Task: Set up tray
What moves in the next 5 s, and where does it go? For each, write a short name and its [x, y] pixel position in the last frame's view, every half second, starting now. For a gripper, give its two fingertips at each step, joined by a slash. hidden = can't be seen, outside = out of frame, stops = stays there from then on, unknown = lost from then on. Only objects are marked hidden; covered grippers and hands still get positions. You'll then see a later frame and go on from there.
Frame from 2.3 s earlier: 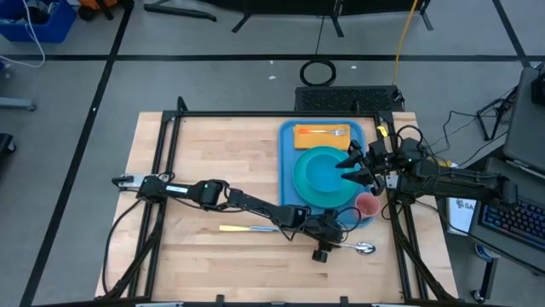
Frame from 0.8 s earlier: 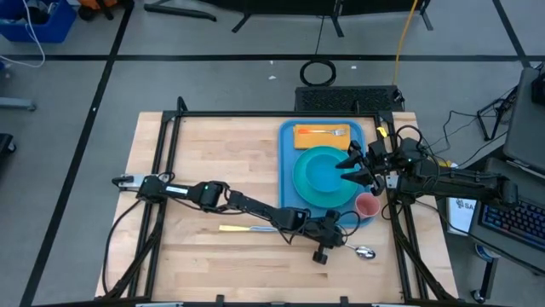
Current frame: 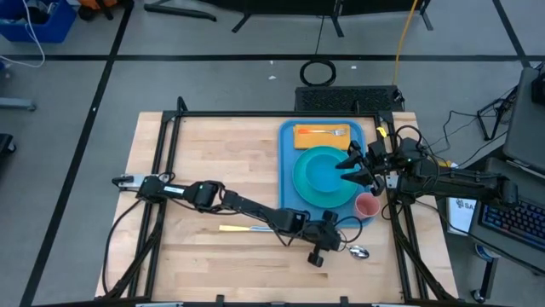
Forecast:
orange-handled spoon: [343, 246] [343, 246] [342, 246] [343, 243] [344, 242] [343, 242] [341, 242] [335, 239] [328, 236] [324, 246] [324, 246]
robot's left gripper: [339, 243]/[339, 243] [344, 244]/[341, 251] [343, 240]/[340, 250] [341, 241]/[340, 243] [342, 241]/[342, 241] [341, 241]/[341, 242] [339, 238]/[339, 238] [335, 236]/[335, 236] [333, 233]/[333, 233] [327, 236]/[327, 236] [324, 242]/[321, 249]

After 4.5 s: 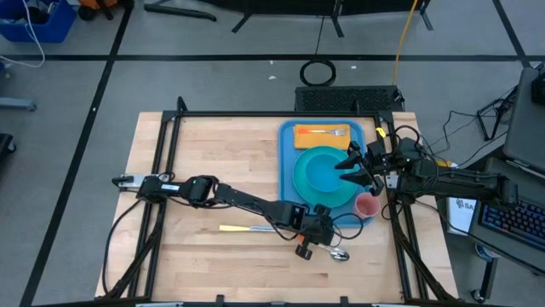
orange-handled spoon: [324, 246] [324, 246] [324, 246] [324, 246] [324, 245] [319, 238] [318, 236] [312, 229] [302, 209] [293, 188] [287, 173]
robot's left gripper: [325, 236]/[325, 237] [324, 242]/[320, 250] [328, 245]/[323, 255] [325, 246]/[323, 251] [326, 246]/[325, 246] [324, 237]/[324, 237] [322, 231]/[322, 231] [319, 233]/[319, 233] [311, 208]/[311, 209] [300, 184]/[300, 185] [292, 167]/[292, 167]
robot's right gripper: [341, 175]/[336, 167] [340, 175]/[336, 167] [339, 174]/[335, 166] [338, 174]/[334, 166] [338, 174]/[334, 166] [338, 174]/[334, 166] [338, 174]/[334, 166] [338, 174]/[334, 166] [337, 175]/[333, 167] [332, 175]/[329, 168] [326, 177]/[323, 171]

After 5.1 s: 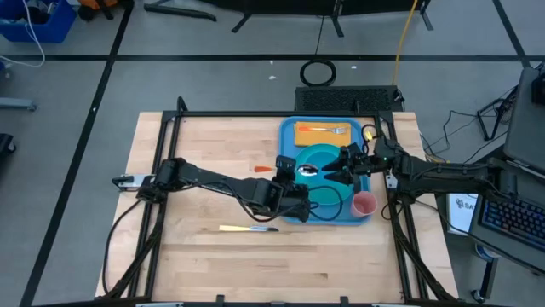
orange-handled spoon: [286, 170] [287, 170] [288, 170] [288, 171] [287, 172] [286, 172] [285, 164] [285, 158] [291, 152] [302, 142] [305, 132]
robot's left gripper: [293, 166]/[293, 166] [294, 166]/[294, 167] [294, 166]/[294, 166] [296, 168]/[295, 168] [296, 167]/[296, 168] [294, 158]/[295, 164] [289, 151]/[290, 156] [266, 145]/[267, 151] [252, 144]/[255, 150] [274, 182]/[277, 187] [295, 210]/[297, 216]
robot's right gripper: [324, 176]/[322, 169] [319, 174]/[317, 168] [317, 175]/[316, 168] [316, 172]/[315, 169] [315, 168]/[315, 168] [315, 164]/[315, 164] [315, 156]/[315, 156] [316, 155]/[316, 155] [318, 151]/[318, 151] [325, 141]/[325, 141] [331, 135]/[331, 135]

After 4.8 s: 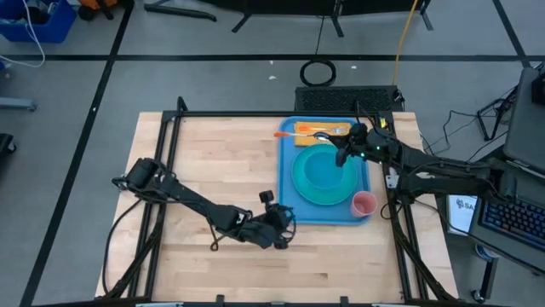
orange-handled spoon: [304, 136] [307, 127] [310, 117] [313, 108] [315, 115] [317, 121] [319, 127] [321, 128] [324, 129] stops
robot's left gripper: [293, 206]/[296, 212] [293, 202]/[295, 208] [303, 198]/[304, 204] [303, 194]/[303, 201] [304, 193]/[303, 200] [300, 193]/[299, 199] [299, 188]/[299, 195] stops
robot's right gripper: [329, 136]/[329, 136] [333, 131]/[333, 131] [331, 112]/[331, 112] [336, 109]/[336, 109] [333, 111]/[333, 111] [335, 120]/[335, 120] [341, 123]/[341, 123] [340, 128]/[340, 128] [347, 129]/[347, 129] stops

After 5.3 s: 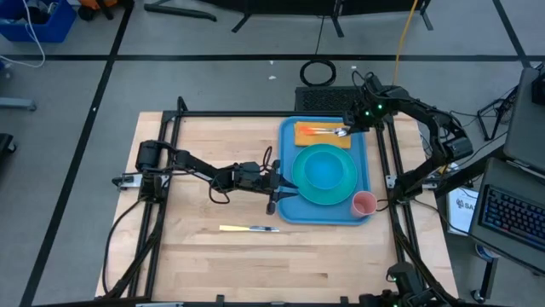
robot's right gripper: [349, 131]/[349, 131] [346, 136]/[346, 136] [347, 136]/[347, 136] [350, 133]/[350, 133] [349, 133]/[349, 133] [345, 133]/[345, 133] [343, 132]/[343, 132] [362, 124]/[362, 124] [369, 130]/[369, 130] [370, 125]/[370, 125] [368, 125]/[368, 125]

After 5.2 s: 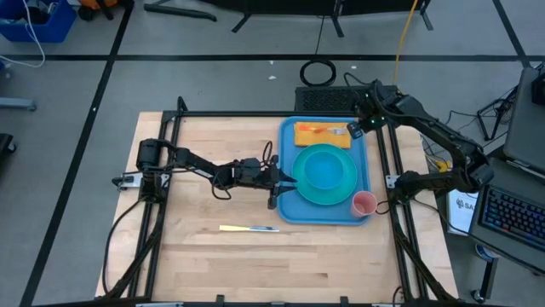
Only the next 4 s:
robot's right gripper: [361, 124]/[361, 124] [345, 126]/[345, 126] [342, 132]/[342, 132] [346, 131]/[346, 131] [349, 136]/[349, 136] [349, 135]/[349, 135] stops

